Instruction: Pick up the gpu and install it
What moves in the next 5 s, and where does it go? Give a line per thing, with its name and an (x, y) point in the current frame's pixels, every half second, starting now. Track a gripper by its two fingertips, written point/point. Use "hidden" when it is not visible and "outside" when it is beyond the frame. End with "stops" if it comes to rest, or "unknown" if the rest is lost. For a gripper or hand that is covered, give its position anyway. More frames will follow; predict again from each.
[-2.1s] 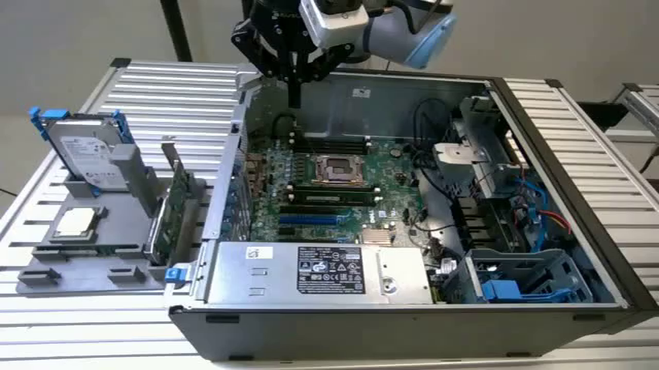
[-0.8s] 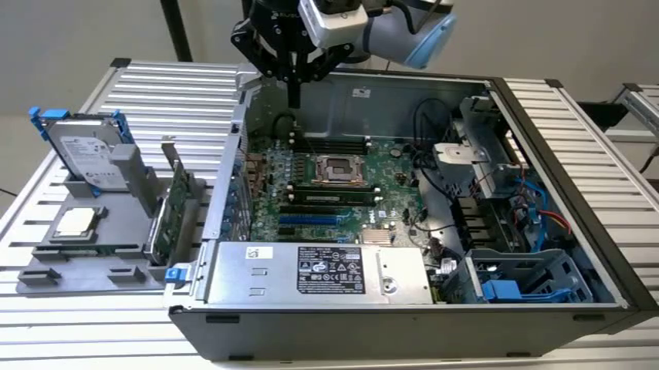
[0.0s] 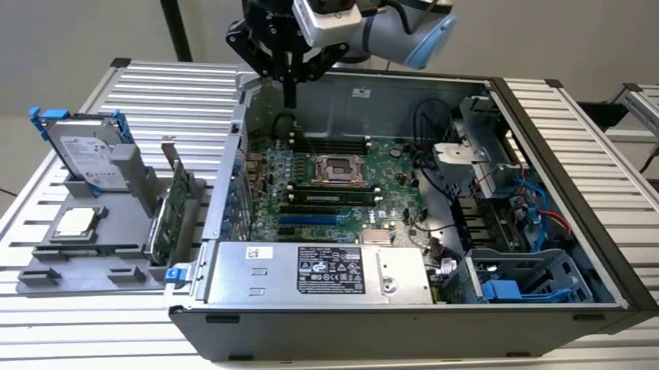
gripper: (287, 107)/(292, 107) (284, 107)/(290, 107) (282, 107)/(287, 107) (279, 107)/(284, 107) (276, 107)/(281, 107) (273, 107)/(278, 107) (270, 107)/(275, 107) (267, 107)/(272, 107) (264, 107)/(269, 107) (260, 107)/(265, 107) (256, 106)/(261, 106)

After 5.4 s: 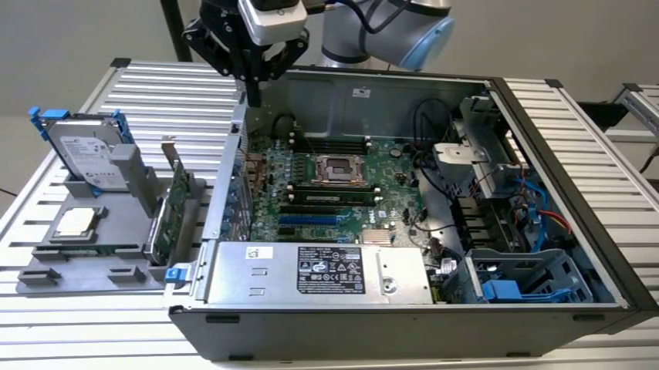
gripper: (252, 106)/(257, 106) (247, 106)/(252, 106) (241, 106)/(247, 106) (236, 106)/(242, 106) (231, 106)/(237, 106) (226, 105)/(232, 105) (221, 105)/(227, 105) (217, 105)/(224, 105) (214, 105)/(220, 105) (209, 105)/(215, 105) (205, 105)/(211, 105)

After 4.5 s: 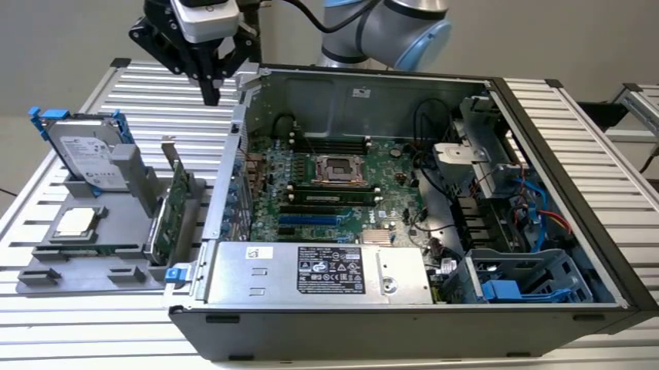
gripper: (209, 105)/(215, 105) (205, 105)/(211, 105) (200, 105)/(206, 105) (196, 105)/(202, 105) (191, 104)/(198, 104) (187, 104)/(194, 104) (183, 104)/(189, 104) (178, 104)/(184, 104) (173, 104)/(179, 104) (166, 104)/(173, 104) (160, 103)/(166, 103)

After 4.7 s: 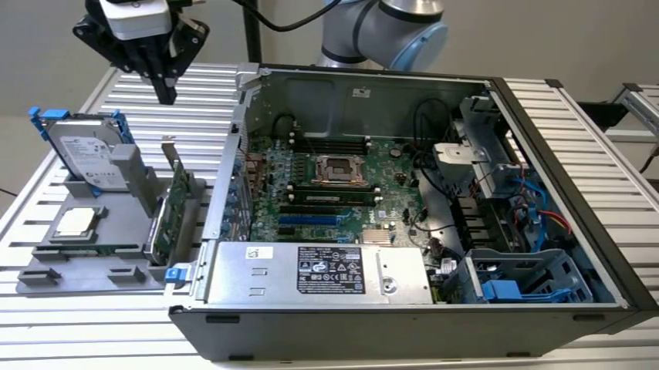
gripper: (164, 104)/(170, 104) (157, 103)/(163, 103) (151, 103)/(157, 103) (145, 103)/(151, 103) (139, 103)/(145, 103) (135, 103)/(141, 103) (133, 103)/(139, 103) (132, 104)/(138, 104) (131, 105)/(137, 105) (130, 108)/(136, 108) (129, 111)/(135, 111)

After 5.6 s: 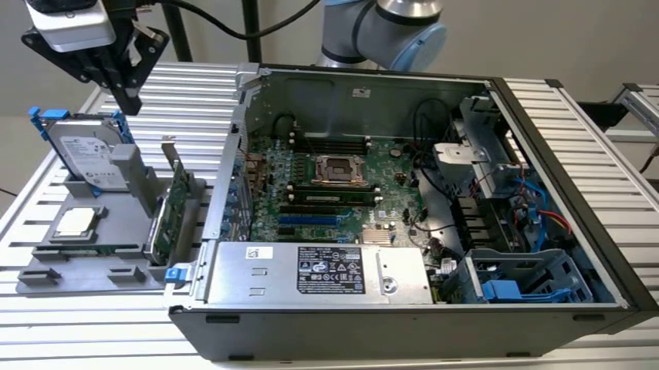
gripper: (128, 114)/(134, 114) (126, 118)/(132, 118) (124, 122)/(130, 122) (122, 126)/(128, 126) (120, 130)/(126, 130) (118, 135)/(124, 135) (116, 139)/(122, 139) (113, 143)/(120, 143) (111, 147)/(118, 147) (109, 151)/(116, 151) (106, 155)/(114, 155)

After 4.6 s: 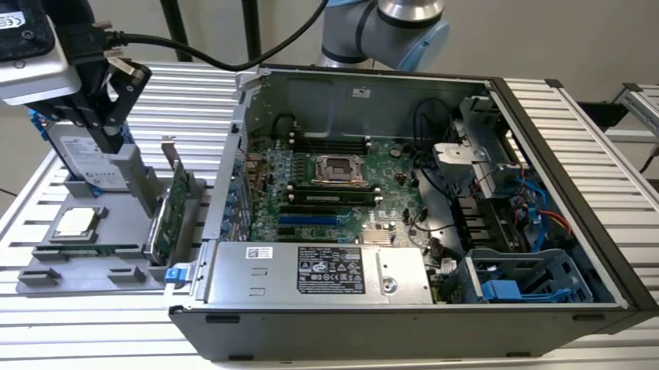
gripper: (108, 152)/(115, 152) (106, 155)/(113, 155) (106, 156)/(113, 156) (105, 156)/(114, 156) (103, 156)/(114, 156) (95, 155)/(122, 157) (92, 156)/(126, 158) (93, 158)/(127, 160) (94, 159)/(128, 161) stops

